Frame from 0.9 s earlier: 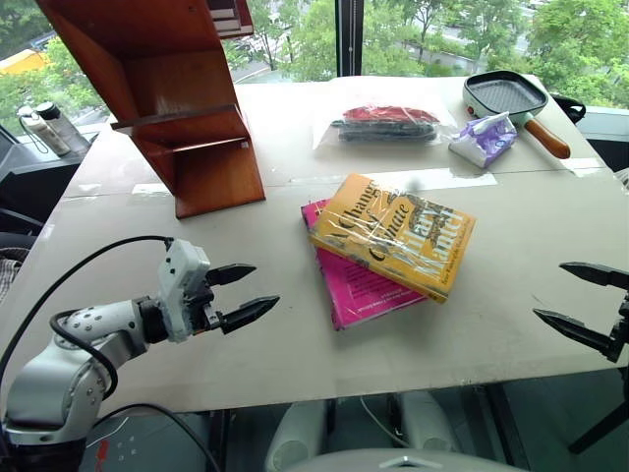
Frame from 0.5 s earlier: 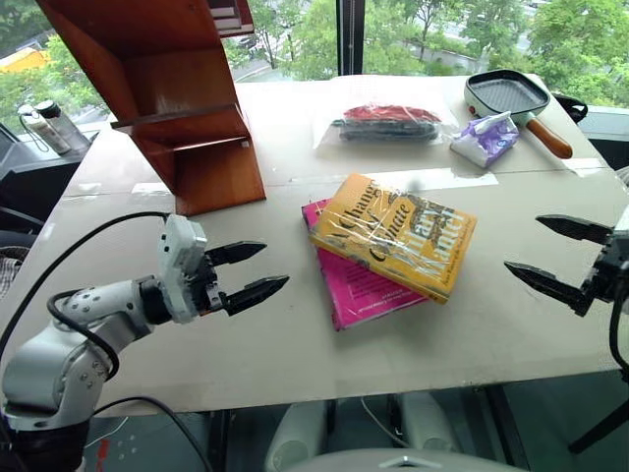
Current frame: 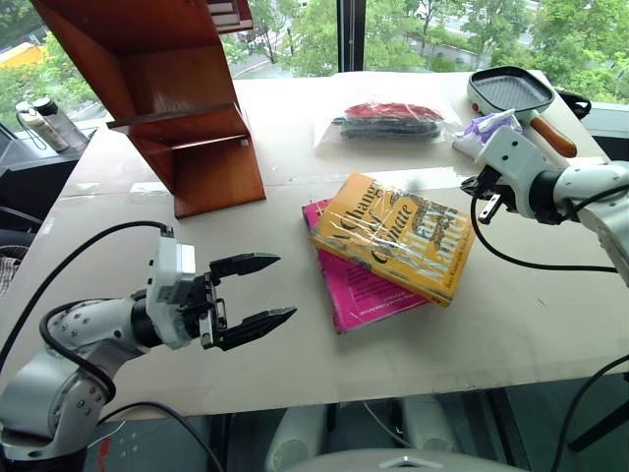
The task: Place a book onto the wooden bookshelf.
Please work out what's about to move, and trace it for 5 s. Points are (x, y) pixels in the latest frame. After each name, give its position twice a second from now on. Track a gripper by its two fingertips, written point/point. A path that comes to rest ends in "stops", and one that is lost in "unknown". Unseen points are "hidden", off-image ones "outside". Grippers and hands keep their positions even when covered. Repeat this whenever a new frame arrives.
yellow book: (395, 238) (393, 238) (377, 250) (358, 261) (358, 261) (358, 261) (365, 259) (334, 208) (251, 83) (201, 29) (159, 87)
left gripper: (281, 258)/(298, 309) (271, 272)/(290, 319) (266, 274)/(287, 318) (263, 275)/(286, 317) (283, 288)/(277, 294) (313, 258)/(313, 279) (330, 254)/(329, 271) (309, 206)/(307, 220) (252, 79)/(250, 95) (204, 16)/(202, 37) (177, 70)/(177, 93)
right gripper: (462, 188)/(468, 220) (453, 211)/(463, 240) (418, 226)/(431, 255) (395, 234)/(409, 262) (459, 230)/(451, 258) (480, 227)/(474, 285) (476, 224)/(475, 293) (478, 201)/(474, 268) (499, 144)/(482, 205) (504, 105)/(478, 160) (498, 99)/(470, 156)

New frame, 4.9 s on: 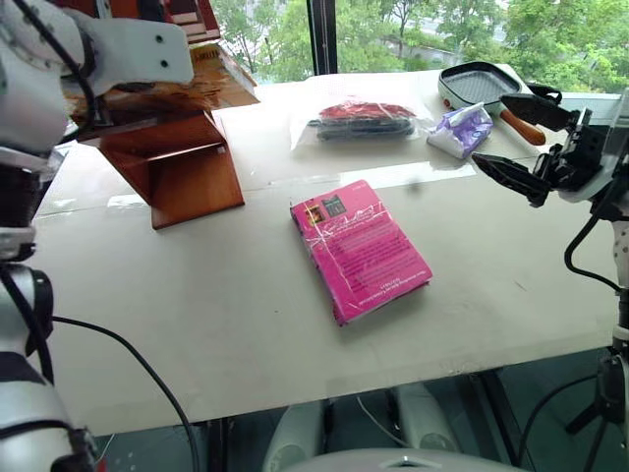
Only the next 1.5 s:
yellow book: (160, 84) (156, 102) (164, 101) (176, 98)
left gripper: (177, 67)/(177, 88) (179, 82)/(179, 109) (237, 113)/(262, 163) (261, 215)/(289, 247)
right gripper: (499, 97)/(471, 154) (495, 104)/(467, 162) (516, 103)/(488, 157) (560, 194)/(530, 233)

